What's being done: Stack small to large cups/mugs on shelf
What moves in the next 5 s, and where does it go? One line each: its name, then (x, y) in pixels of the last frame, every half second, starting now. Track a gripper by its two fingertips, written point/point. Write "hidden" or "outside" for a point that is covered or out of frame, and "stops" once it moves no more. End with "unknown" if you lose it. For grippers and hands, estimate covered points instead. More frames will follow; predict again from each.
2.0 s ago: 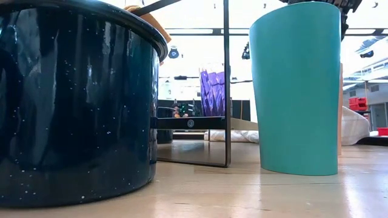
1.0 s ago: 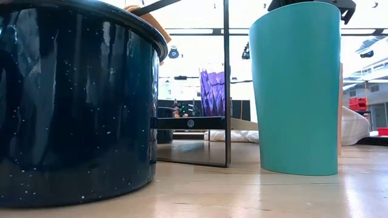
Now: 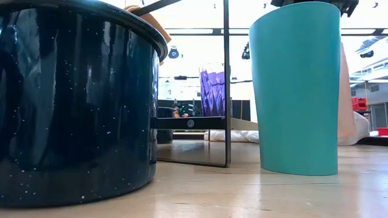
peach plastic cup: (326, 90) (276, 42) (245, 45) (233, 50) (212, 72) (199, 79) (207, 78) (212, 79) (201, 80) (198, 83) (206, 88)
right gripper: (315, 59)/(323, 58) (278, 11)/(286, 12) (249, 19)/(256, 20) (238, 24)/(244, 25) (215, 47)/(221, 48) (203, 55)/(209, 56) (210, 53)/(216, 54) (213, 54)/(219, 55) (205, 56)/(211, 58) (201, 59)/(207, 60) (206, 63)/(212, 65)

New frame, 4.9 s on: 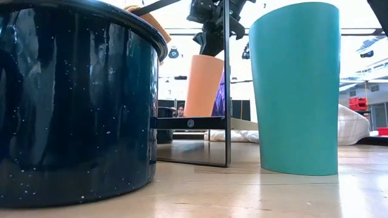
peach plastic cup: (204, 88) (213, 90) (209, 87) (205, 87) (210, 85) (203, 87) stops

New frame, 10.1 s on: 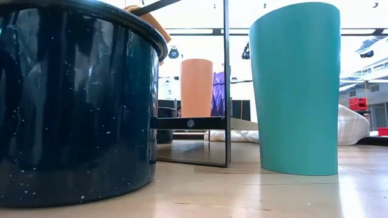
left gripper: outside outside outside outside outside outside outside outside outside (52, 63)/(65, 63) (34, 64)/(47, 65)

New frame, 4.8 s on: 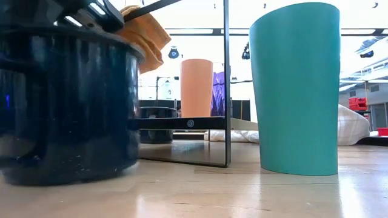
dark blue speckled mug: (65, 106) (57, 99) hidden hidden hidden hidden (220, 4) (193, 12) (168, 21) (168, 28) (166, 32)
left gripper: (35, 68)/(48, 68) (32, 59)/(45, 61) outside outside outside outside outside outside (168, 4)/(162, 6) (176, 13)/(170, 14) (175, 18)/(169, 19)

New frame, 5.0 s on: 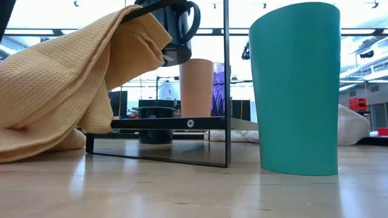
dark blue speckled mug: (166, 32) (166, 42) (166, 51) (164, 59) (167, 68) (172, 72) (172, 79) (170, 81) (167, 82) (166, 83) (165, 87)
left gripper: (175, 18)/(169, 19) (178, 28)/(172, 28) (181, 38)/(175, 38) (182, 47)/(176, 47) (186, 55)/(179, 55) (190, 59)/(184, 59) (192, 67)/(186, 67) (190, 71)/(184, 70) (188, 71)/(182, 70) (190, 72)/(184, 71) (190, 76)/(182, 74)

